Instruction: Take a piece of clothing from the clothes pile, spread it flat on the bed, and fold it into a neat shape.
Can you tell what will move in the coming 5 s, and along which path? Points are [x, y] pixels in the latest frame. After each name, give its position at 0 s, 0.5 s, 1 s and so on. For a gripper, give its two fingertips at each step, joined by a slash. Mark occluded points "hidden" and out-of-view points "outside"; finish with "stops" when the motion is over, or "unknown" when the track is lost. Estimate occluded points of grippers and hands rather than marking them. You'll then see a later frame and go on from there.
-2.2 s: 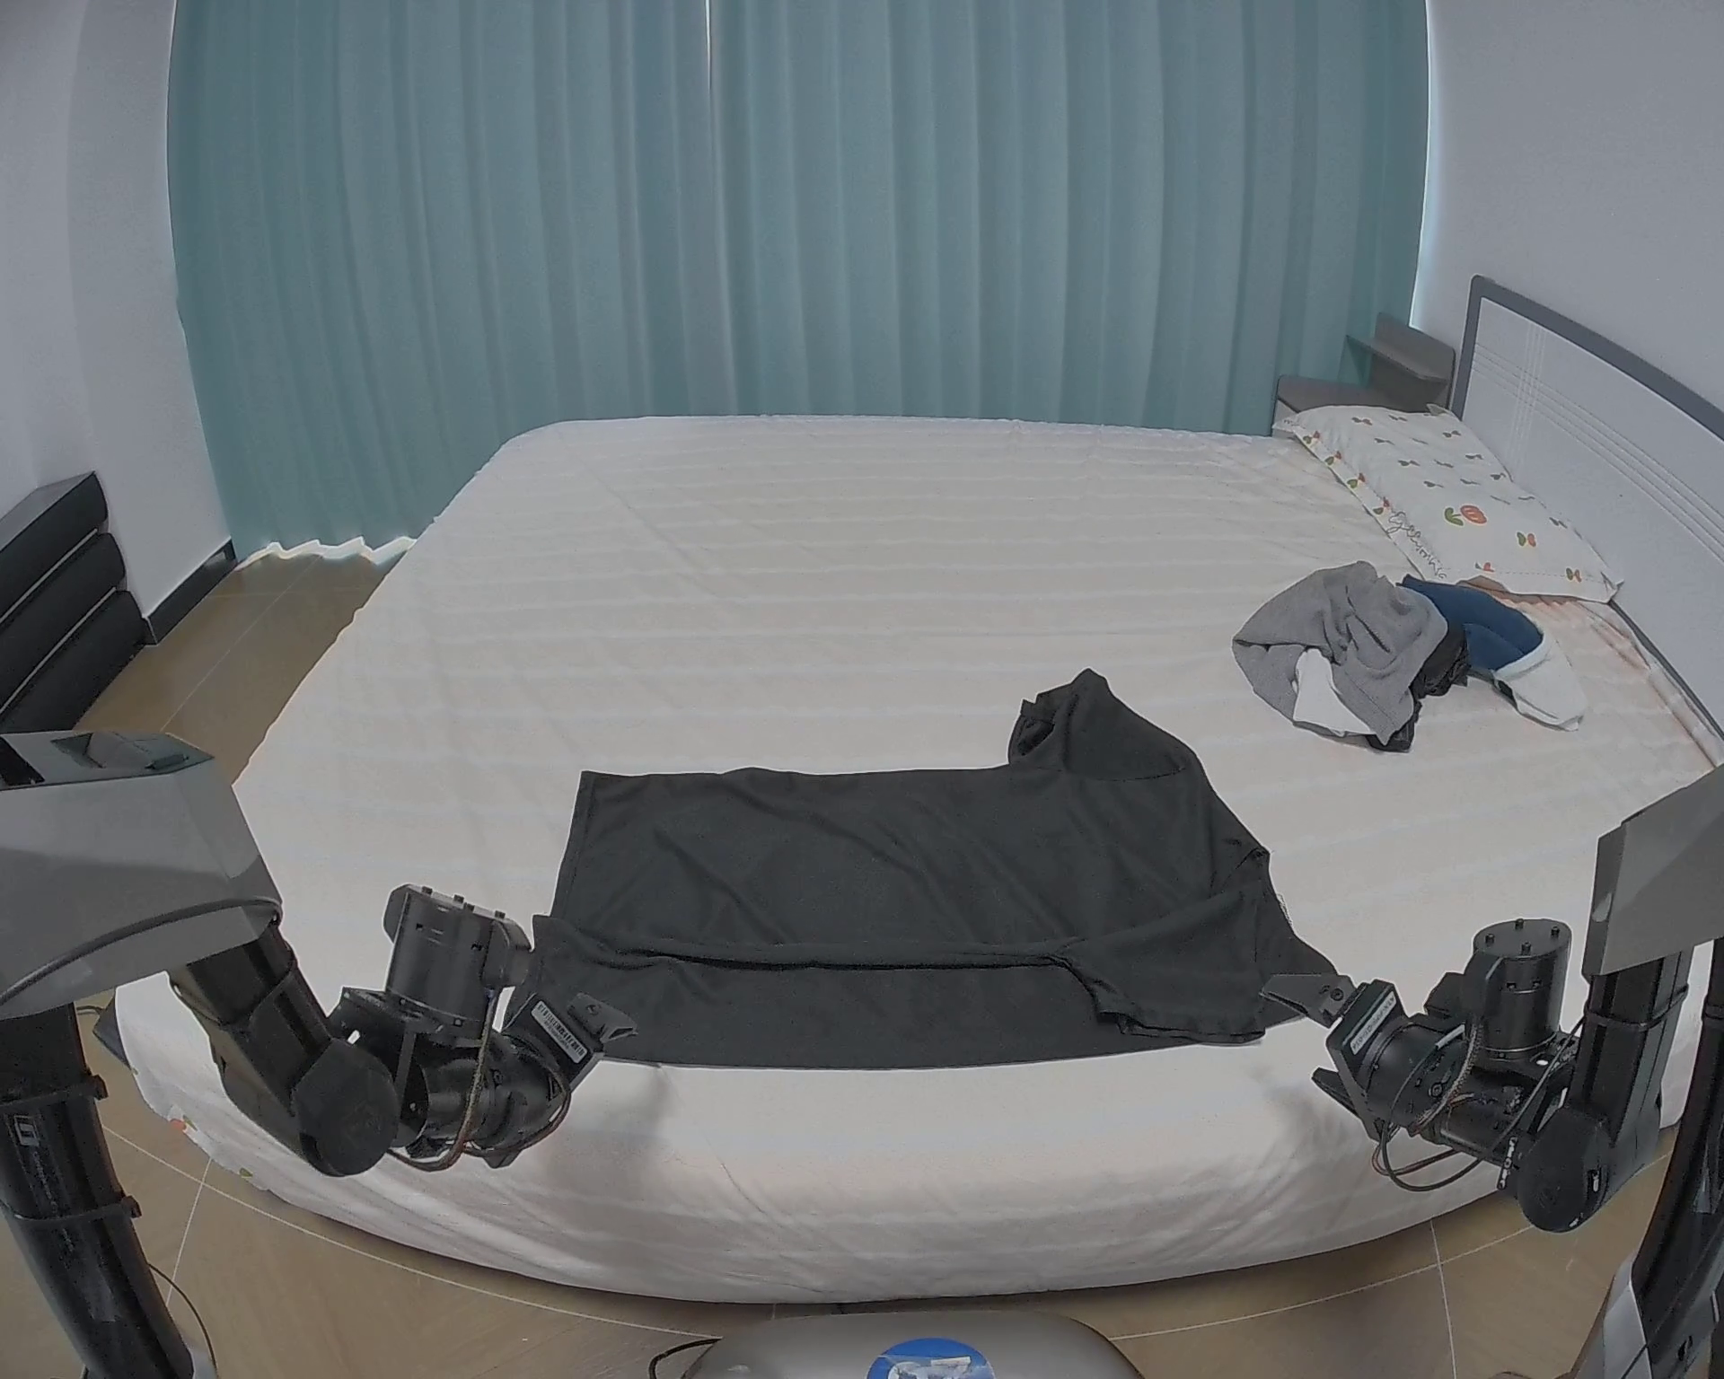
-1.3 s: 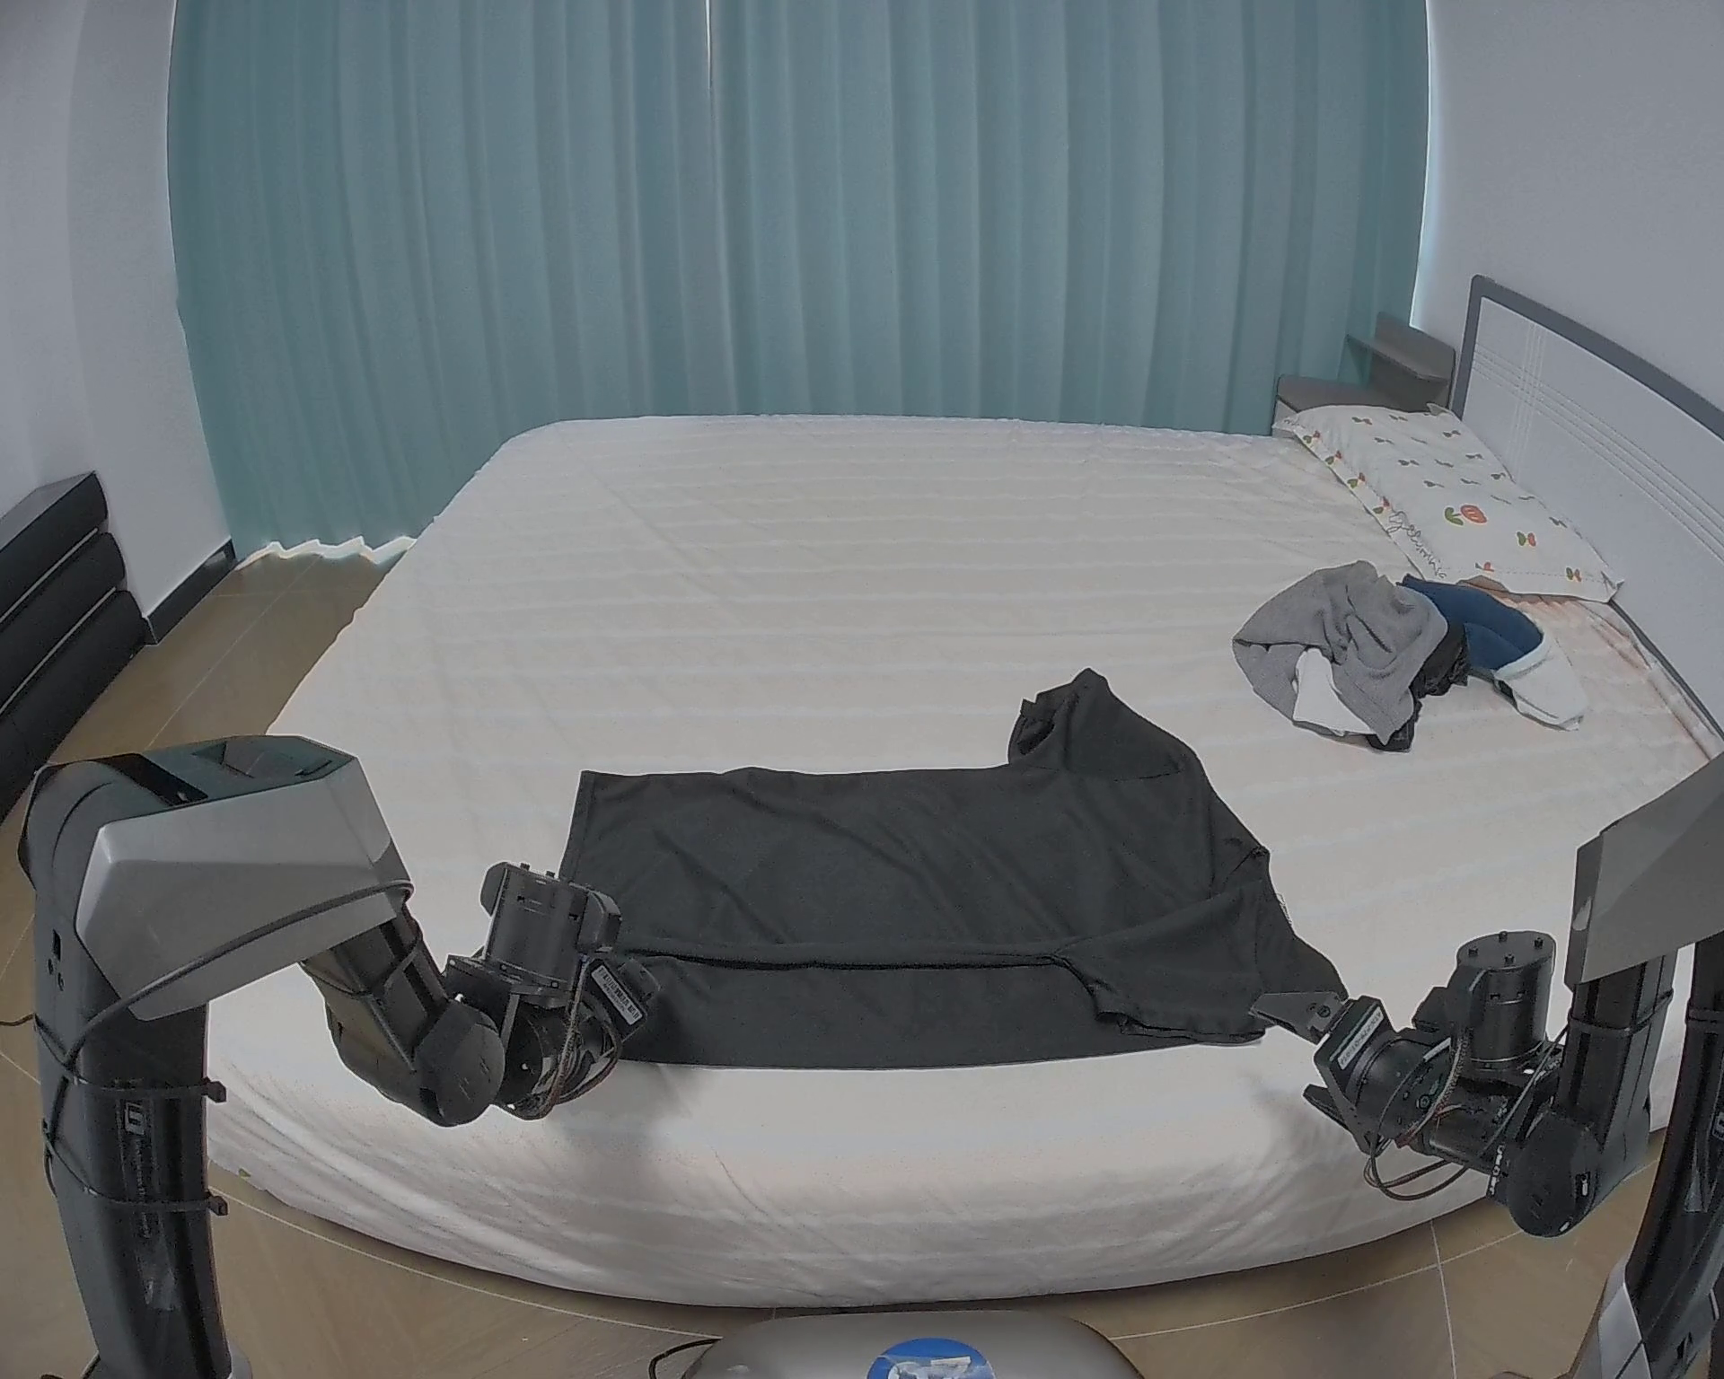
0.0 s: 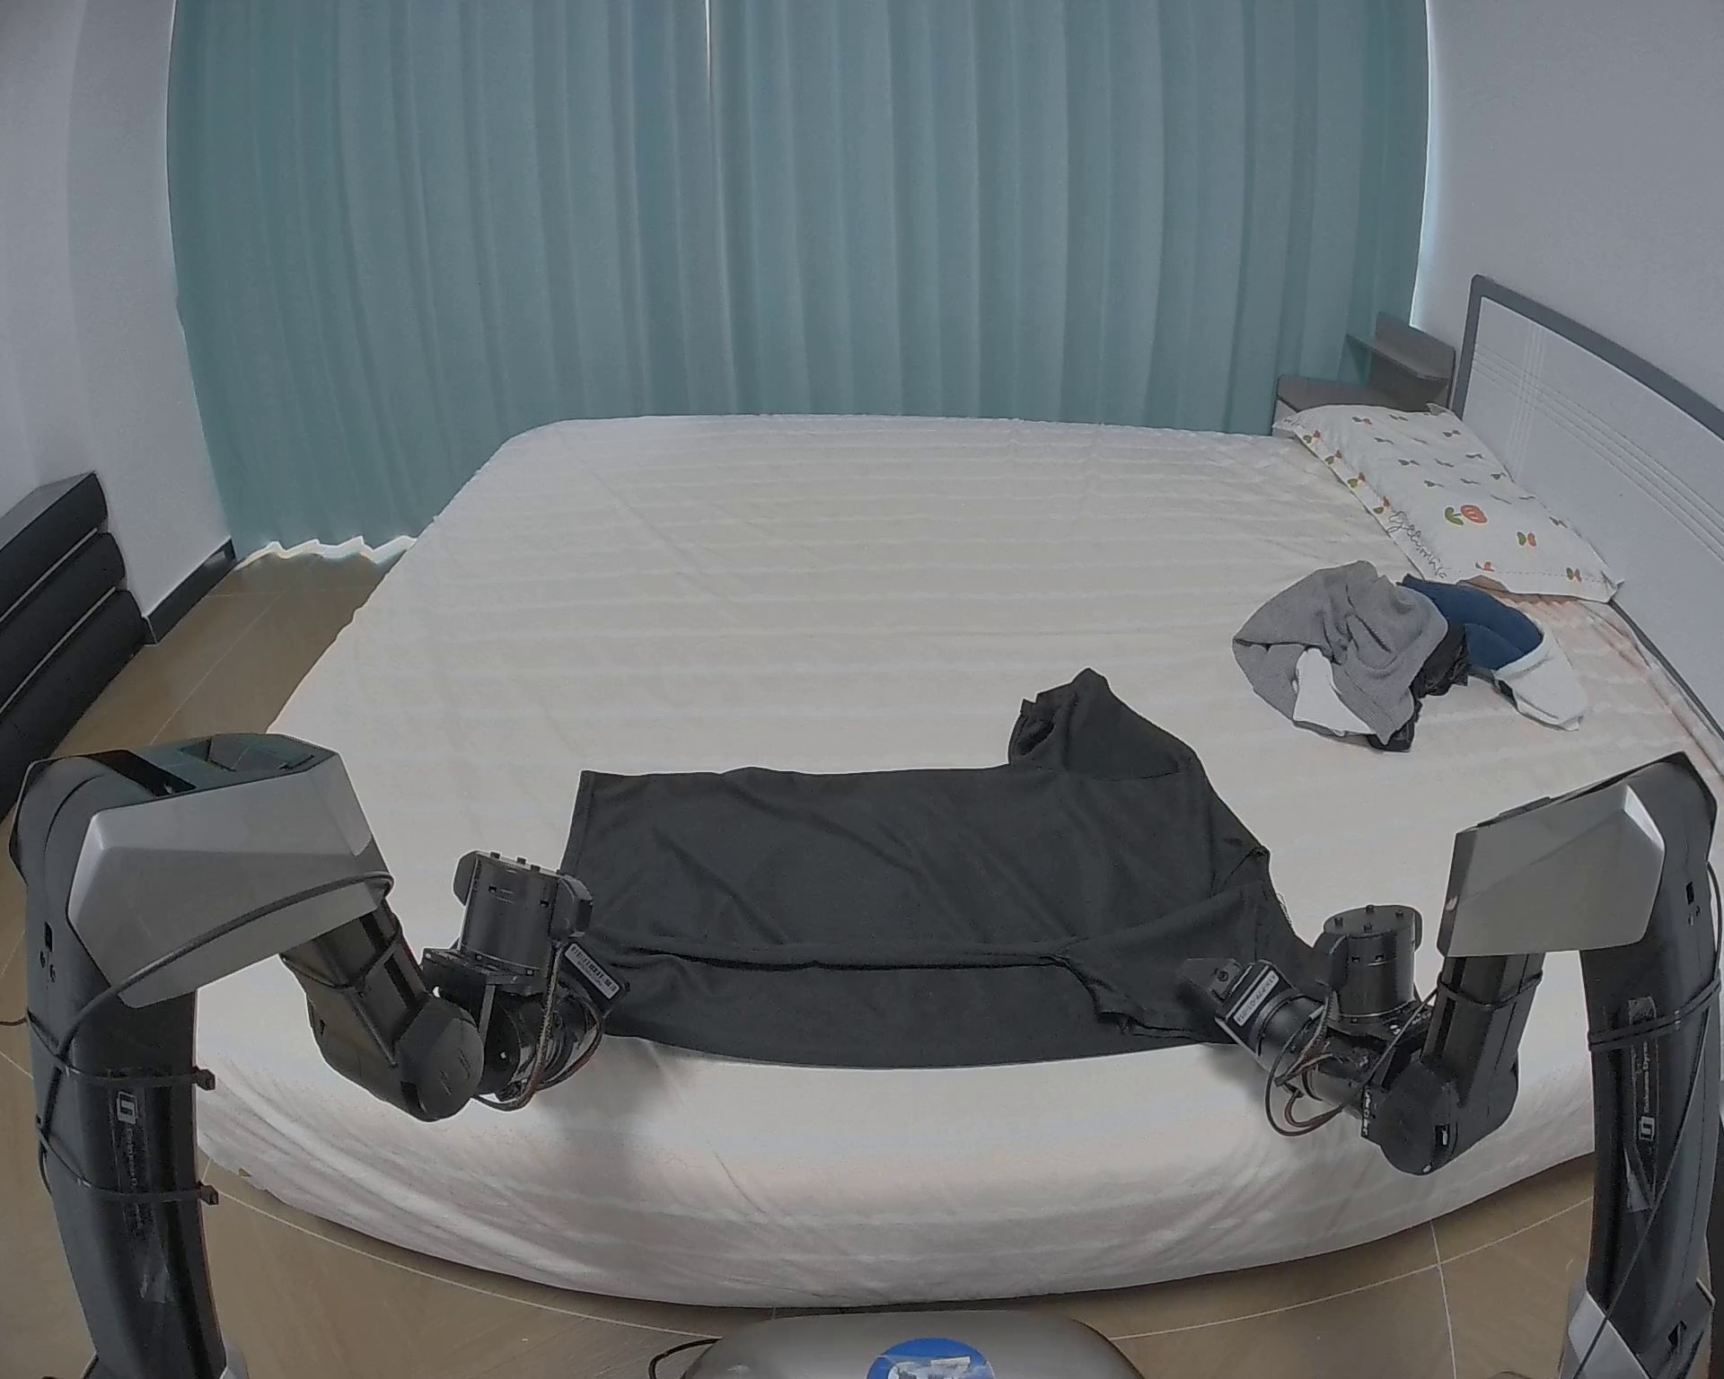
black T-shirt: [937, 900] [938, 899] [940, 897] [938, 931] [936, 952] [935, 964] [935, 964] [935, 964] [935, 964] [934, 970] [932, 979]
robot's left gripper: [586, 1007]/[590, 1002] [585, 1000]/[589, 995] [570, 998]/[574, 994] [546, 1060]/[551, 1056] [524, 1106]/[581, 1070] [497, 1107]/[597, 1042] [502, 1100]/[598, 1031] [498, 1096]/[592, 1025] [498, 1097]/[592, 1026] [498, 1092]/[591, 1020] [489, 1032]/[564, 940]
robot's right gripper: [1190, 954]/[1254, 1023] [1231, 975]/[1235, 980] [1250, 986]/[1254, 991] [1263, 1032]/[1267, 1036] [1221, 1046]/[1279, 1088] [1277, 1028]/[1344, 1090] [1323, 981]/[1362, 1060] [1313, 945]/[1350, 1019] [1294, 974]/[1335, 1033] [1329, 1002]/[1377, 1050] [1324, 913]/[1357, 984]

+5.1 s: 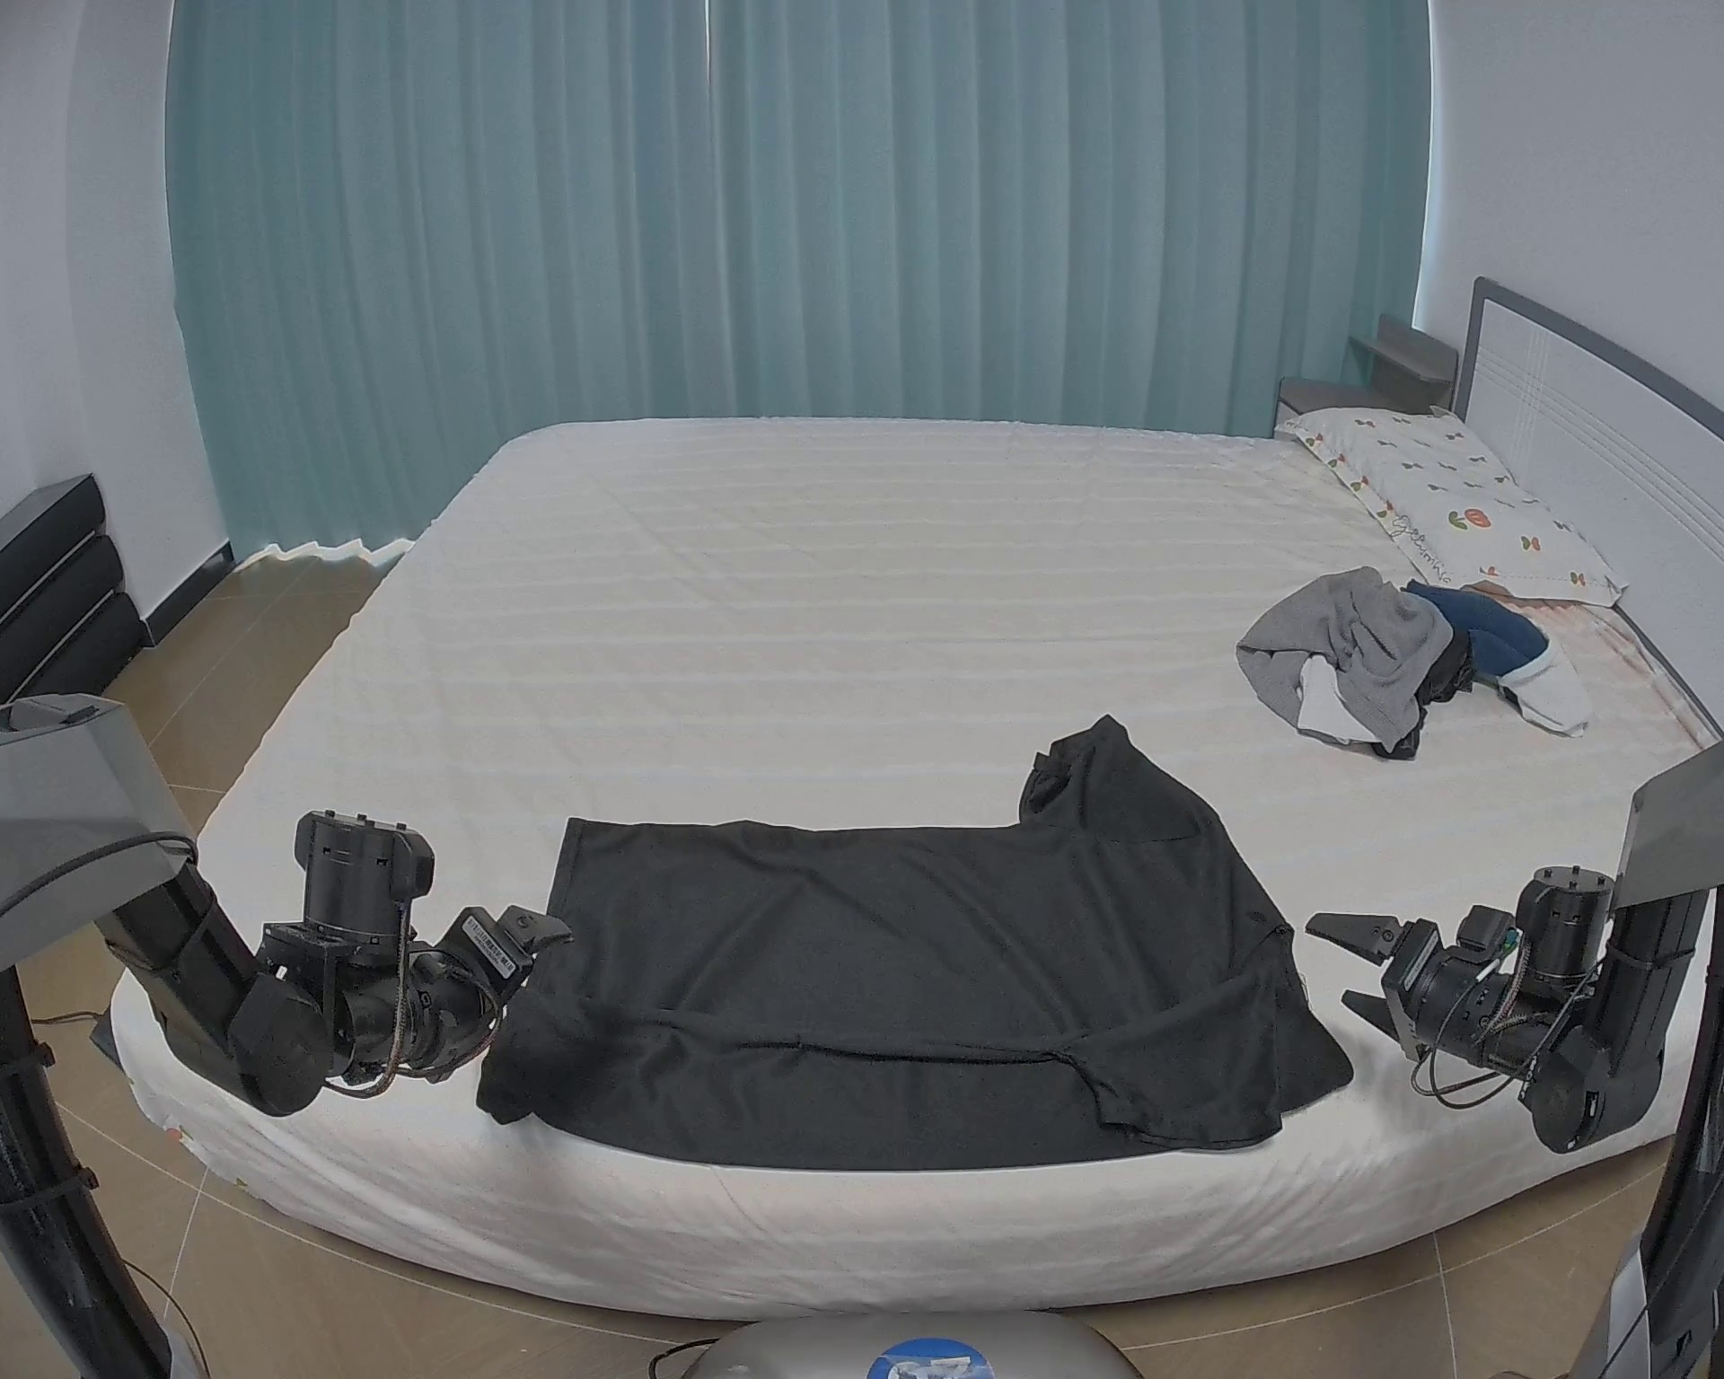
black T-shirt: [932, 980] [932, 1037] [927, 1042] [897, 1053] [894, 1085] stops
robot's left gripper: [487, 1027]/[561, 934] [496, 1019]/[562, 919] [501, 1018]/[567, 917] [492, 996]/[544, 886] [460, 941]/[523, 844] [476, 889]/[550, 818] [501, 924]/[578, 866] [534, 905]/[544, 898] [518, 888]/[522, 884] stops
robot's right gripper: [1316, 912]/[1348, 984] [1303, 929]/[1335, 1002] [1301, 932]/[1334, 1005] [1294, 937]/[1329, 1010] [1289, 945]/[1324, 1017] [1285, 955]/[1320, 1027] [1281, 962]/[1316, 1036] [1281, 961]/[1315, 1035] [1256, 900]/[1300, 969] [1196, 816]/[1258, 870] [1138, 813]/[1206, 854]

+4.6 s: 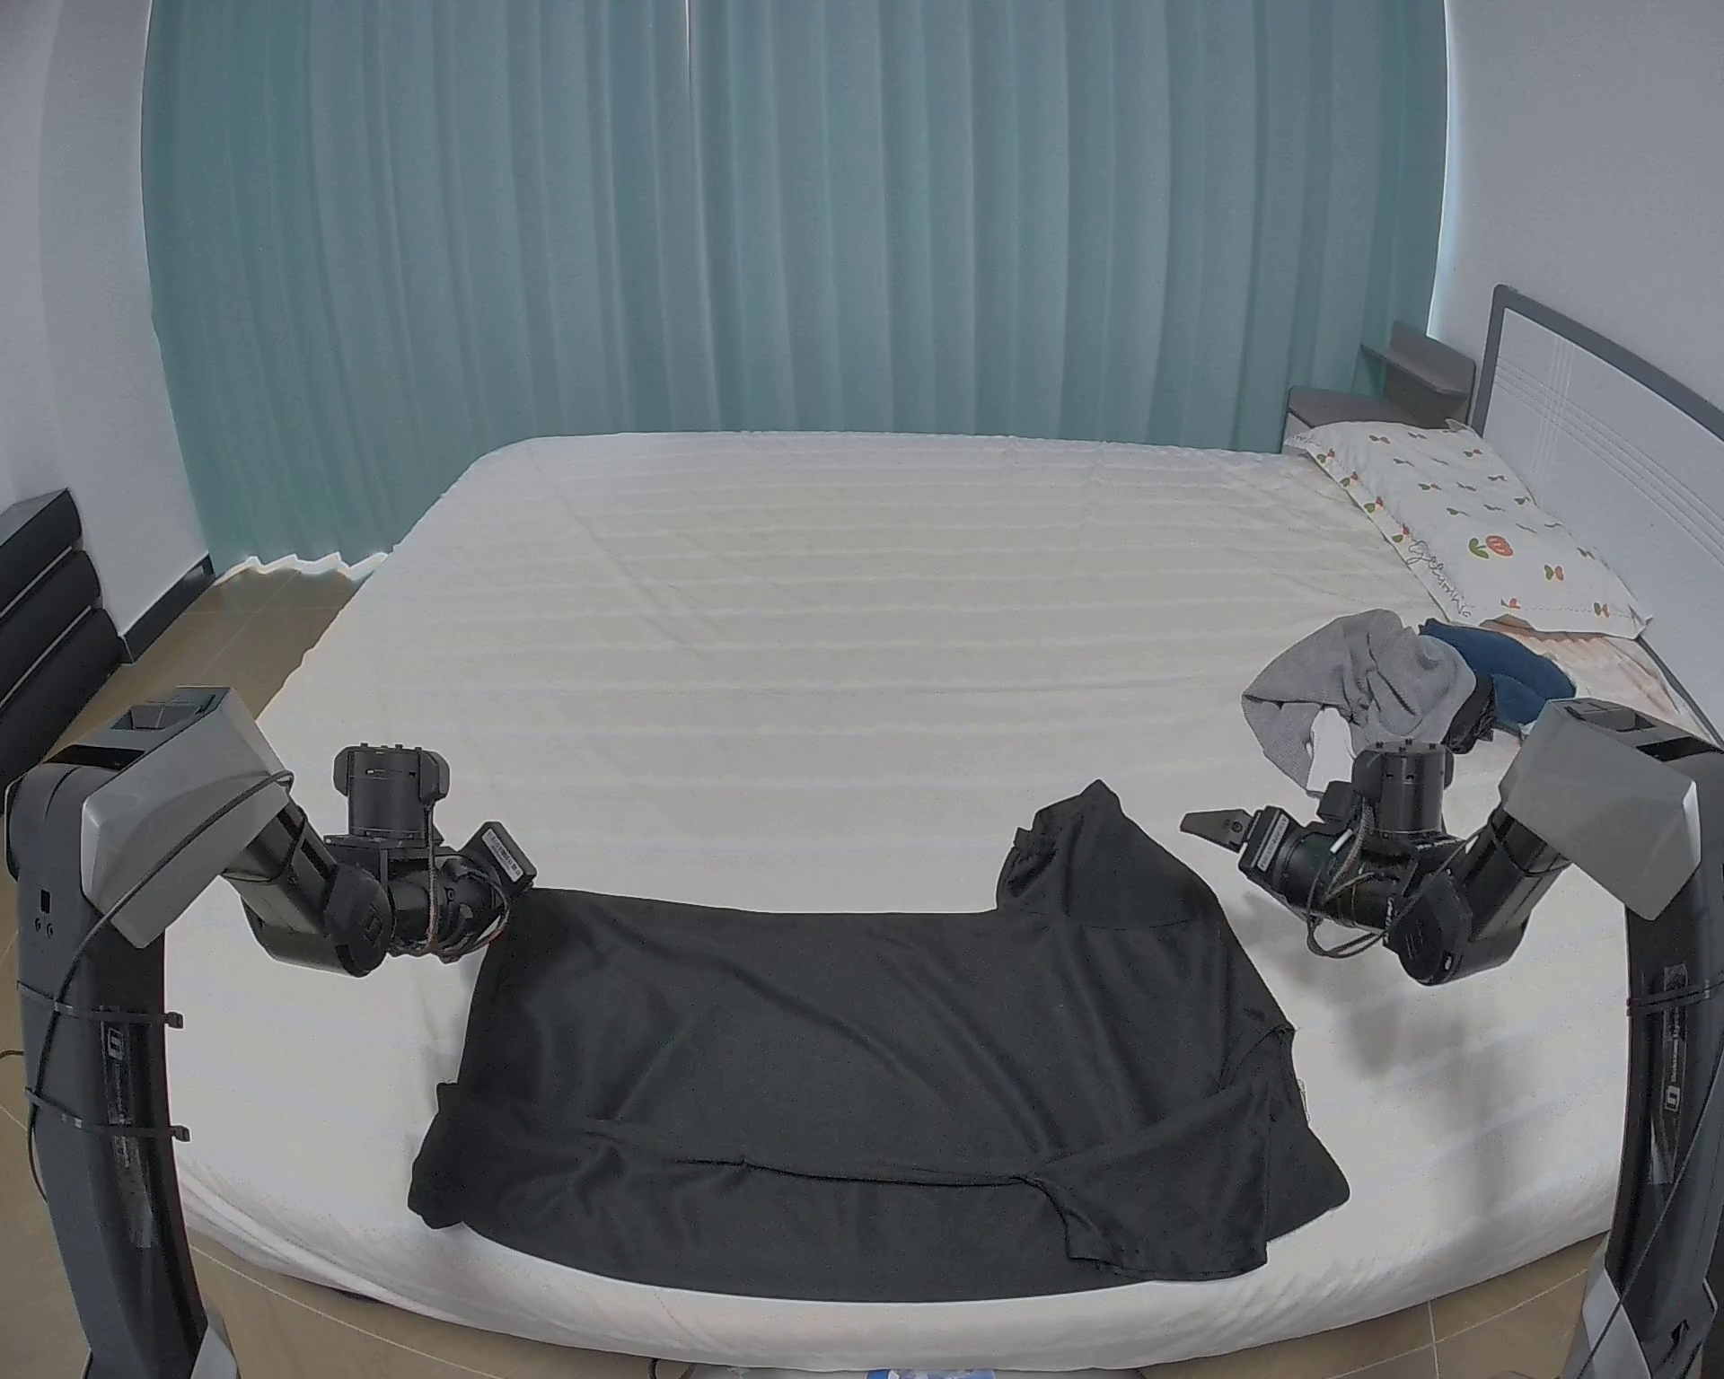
black T-shirt: [892, 1083] [892, 1083] [892, 1083] [886, 1074] [882, 1066] [882, 1082] [883, 1113] [884, 1134] stops
robot's left gripper: [524, 890]/[529, 886] [527, 894]/[531, 889] [523, 890]/[528, 886] [514, 867]/[518, 862] [481, 855]/[485, 850] [474, 867]/[478, 862] [457, 936]/[463, 933] [453, 1055]/[459, 1054] [428, 1093]/[486, 1075] [389, 1043]/[471, 987] [451, 1024]/[533, 965]
robot's right gripper: [1183, 809]/[1248, 859] [1131, 819]/[1199, 859] [1175, 849]/[1180, 853] [1210, 811]/[1213, 813] [1229, 783]/[1232, 786] [1244, 811]/[1246, 814] [1273, 899]/[1276, 901] [1272, 1034]/[1274, 1035] [1252, 1043]/[1294, 1061] [1275, 941]/[1328, 987] [1251, 936]/[1307, 993]

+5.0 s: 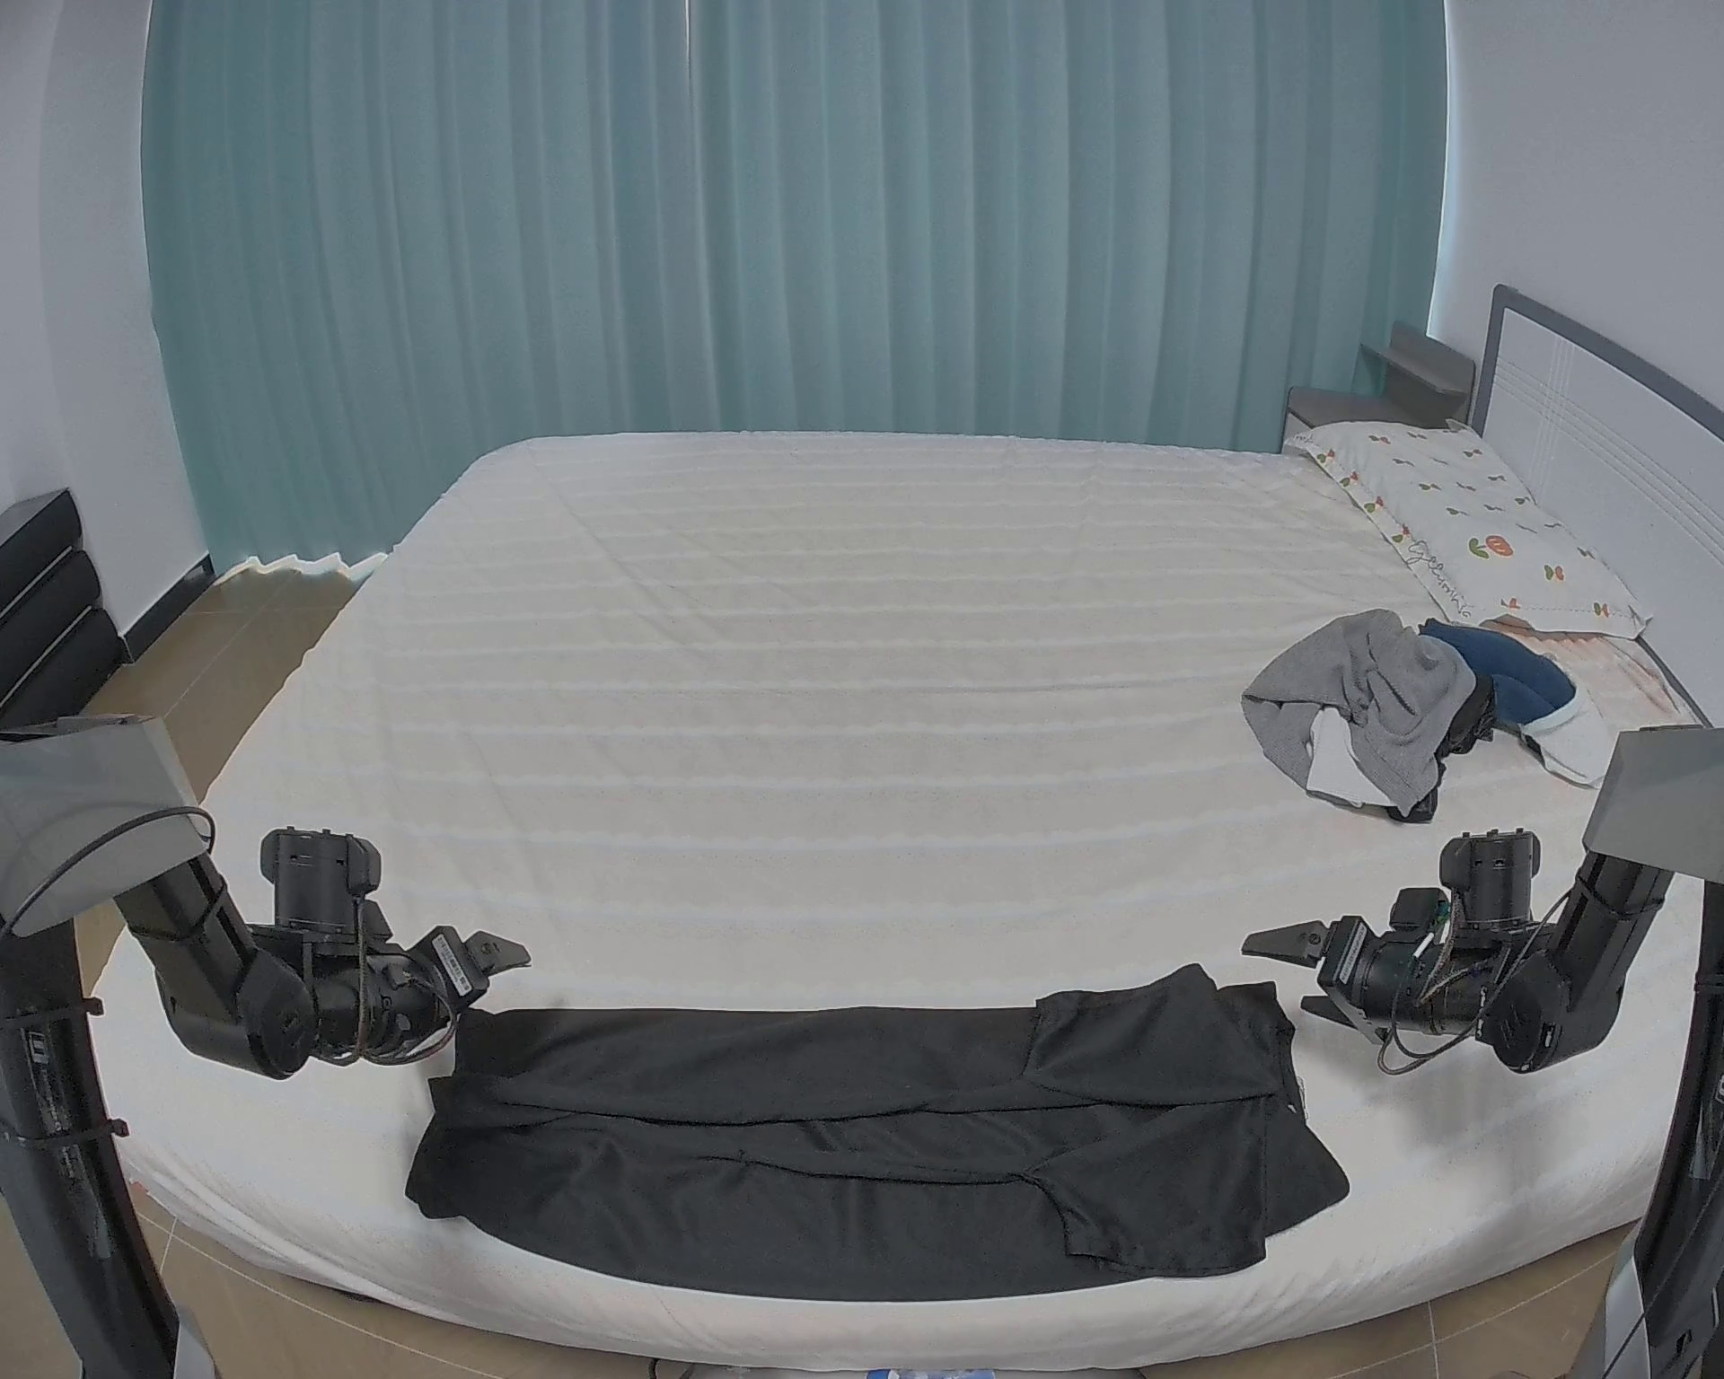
robot's left gripper: [451, 1024]/[533, 965] [482, 1003]/[496, 992] [478, 978]/[481, 974] [478, 985]/[482, 980] [478, 985]/[482, 981] [474, 983]/[478, 978] [468, 989]/[474, 983] [434, 1023]/[498, 944] [428, 1013]/[485, 927] stops
robot's right gripper: [1251, 936]/[1307, 993] [1255, 956]/[1313, 1012] [1237, 949]/[1294, 1009] [1244, 931]/[1302, 992] [1223, 946]/[1280, 1002] [1267, 961]/[1270, 964] [1273, 948]/[1276, 952] [1234, 895]/[1291, 952] [1203, 953]/[1262, 997] [1246, 1024]/[1250, 1026] [1264, 1038]/[1267, 1039]

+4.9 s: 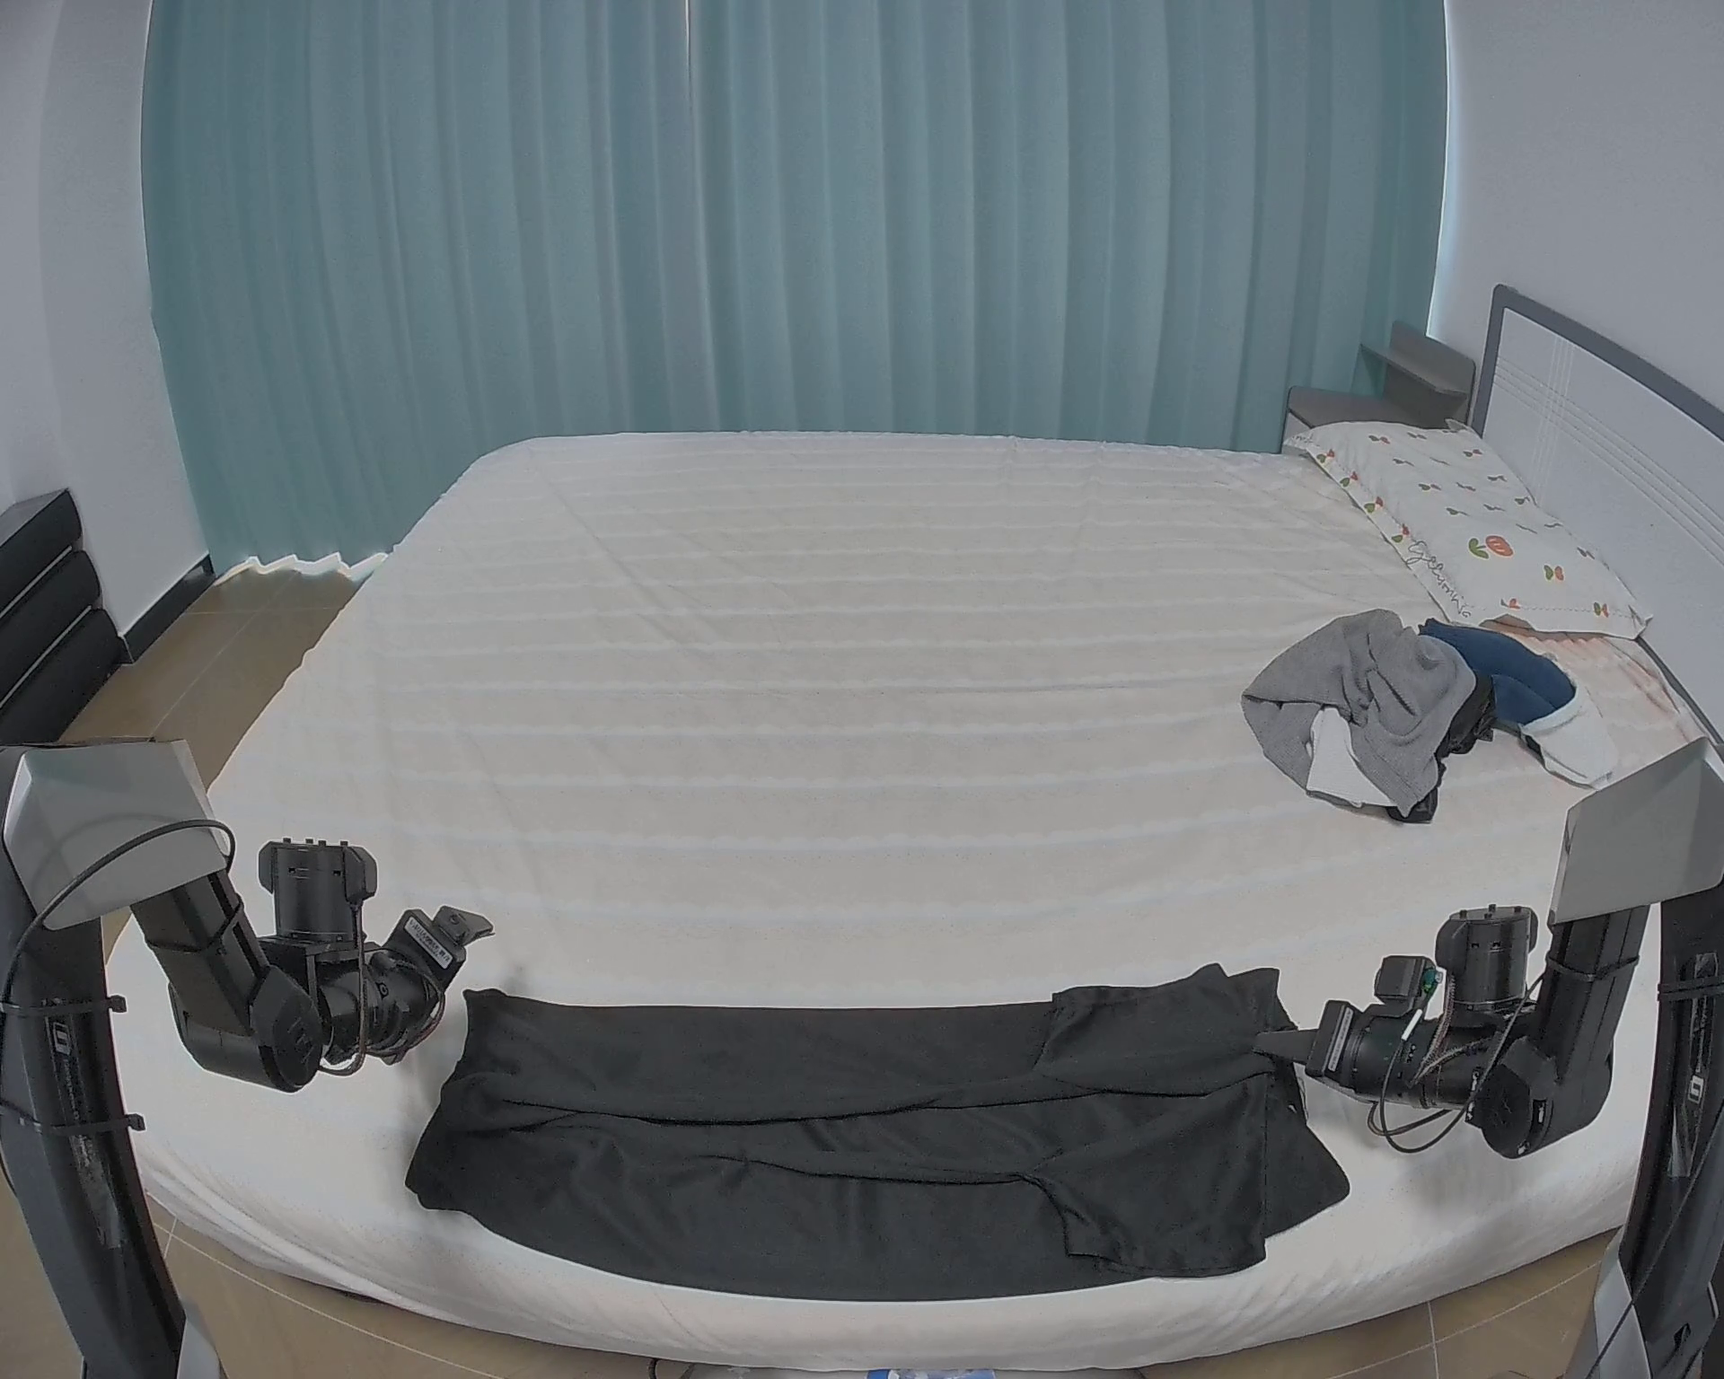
black T-shirt: [881, 1137] [881, 1137] [881, 1137] [881, 1137] [882, 1110] [884, 1059] stops
robot's left gripper: [428, 1016]/[486, 930] [428, 1016]/[485, 930] [428, 1015]/[485, 929] [416, 980]/[474, 892] [414, 1026]/[475, 936] [410, 1091]/[483, 1017] [429, 1123]/[508, 1057] [443, 1096]/[447, 1093] [431, 1133]/[448, 1123] [406, 1122]/[476, 1049] [399, 1092]/[456, 1008]
robot's right gripper: [1263, 1032]/[1266, 1034] [1245, 995]/[1295, 1018] [1175, 927]/[1231, 974] [1197, 923]/[1253, 974] [1232, 930]/[1283, 994] [1233, 973]/[1281, 1042] [1230, 983]/[1279, 1051] [1232, 1002]/[1284, 1069] [1233, 1032]/[1291, 1090] [1195, 1051]/[1259, 1103] [1179, 1030]/[1246, 1073]

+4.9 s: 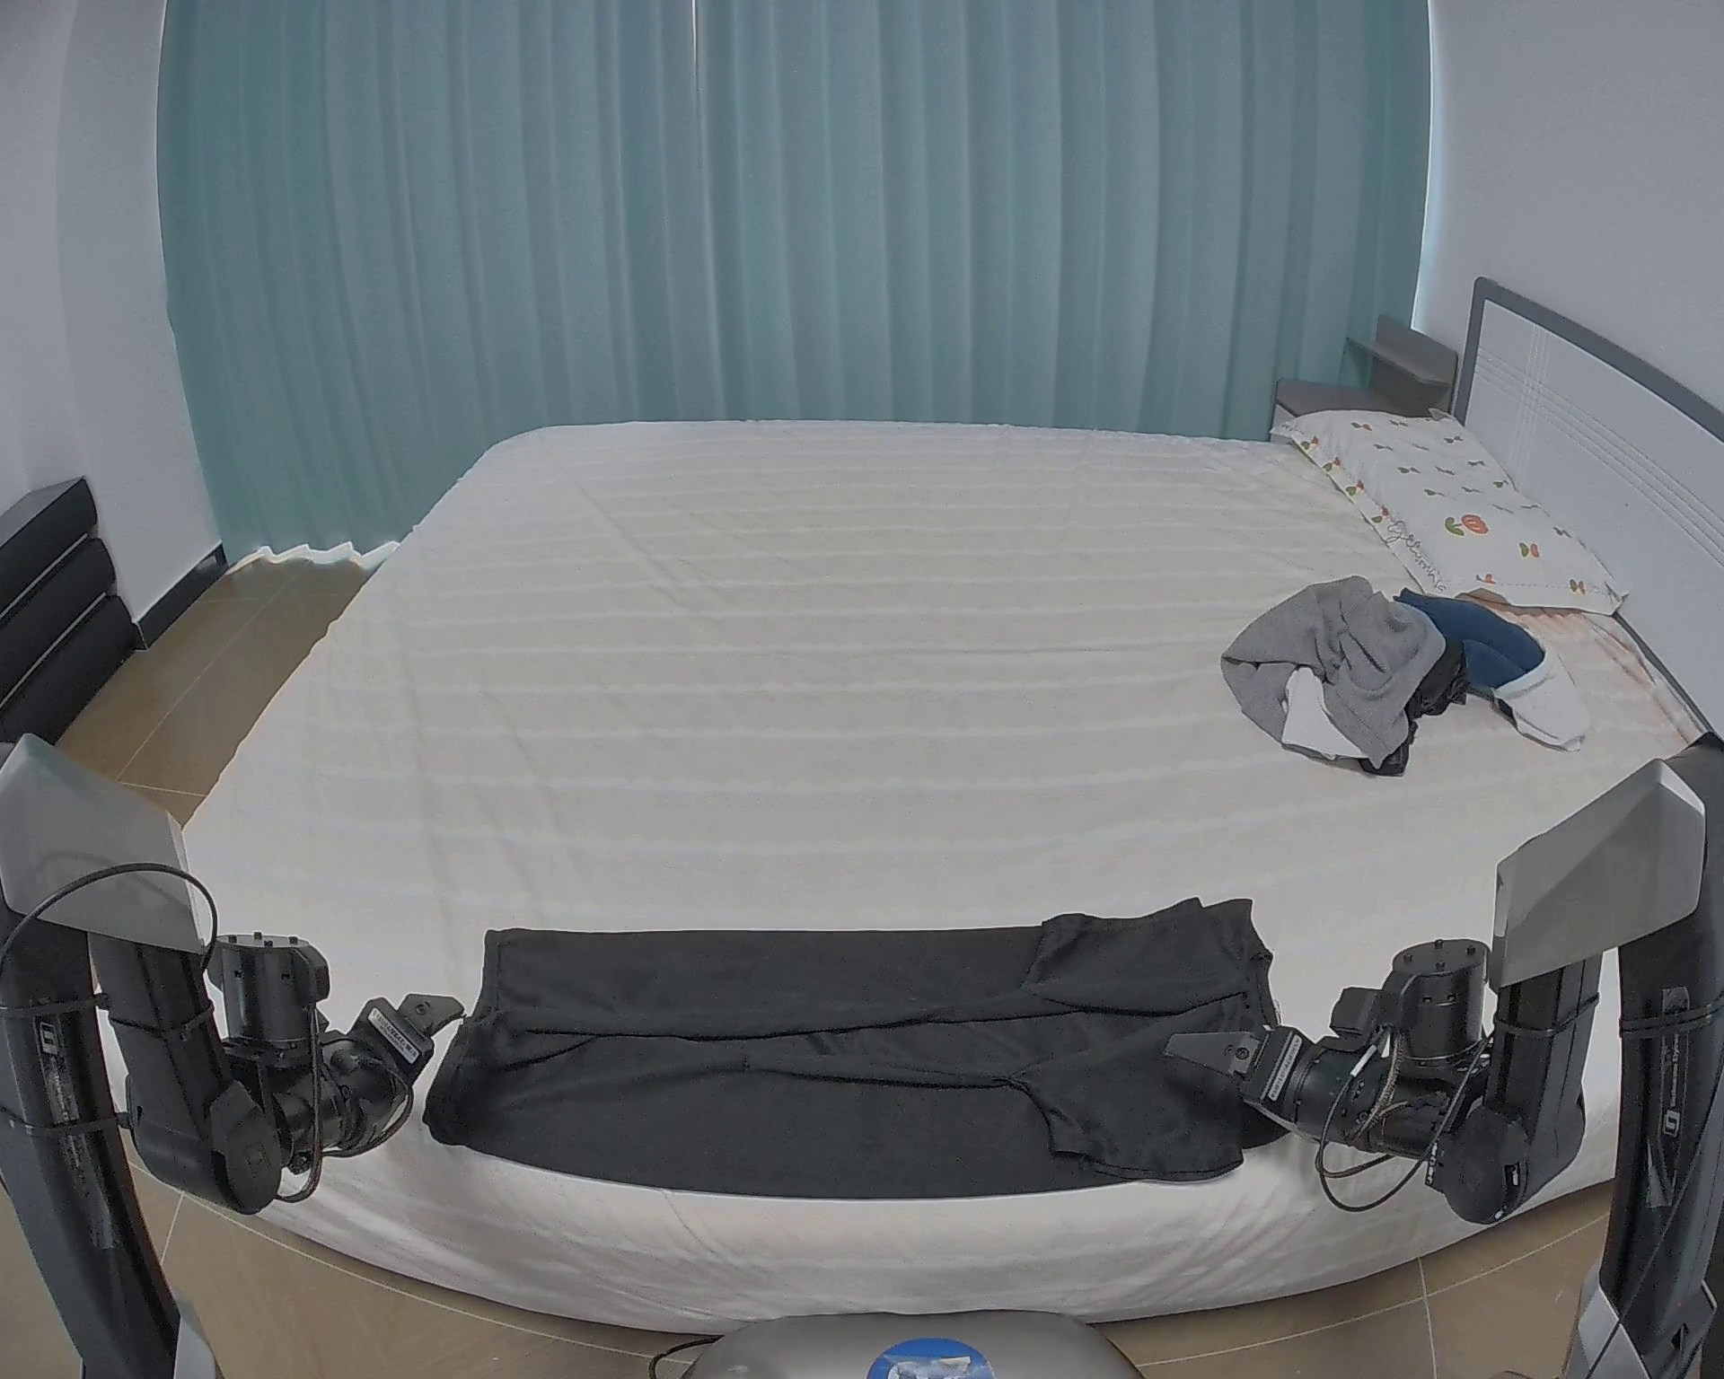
robot's left gripper: [400, 1093]/[457, 1009] [399, 1091]/[456, 1007] [399, 1092]/[456, 1008] [398, 1088]/[454, 1004] [418, 1010]/[476, 925] [483, 956]/[550, 880] [478, 963]/[549, 891] [501, 936]/[506, 930] [487, 931]/[494, 924] [452, 970]/[517, 894] [461, 1009]/[537, 948]
robot's right gripper: [1177, 1031]/[1244, 1075] [1210, 1041]/[1229, 1053] [1243, 1009]/[1246, 1011] [1240, 1009]/[1261, 1026] [1236, 966]/[1285, 1032] [1230, 974]/[1278, 1042] [1228, 976]/[1277, 1044] [1227, 976]/[1276, 1044] [1228, 976]/[1277, 1044] [1266, 933]/[1306, 1010] [1281, 934]/[1317, 1012]

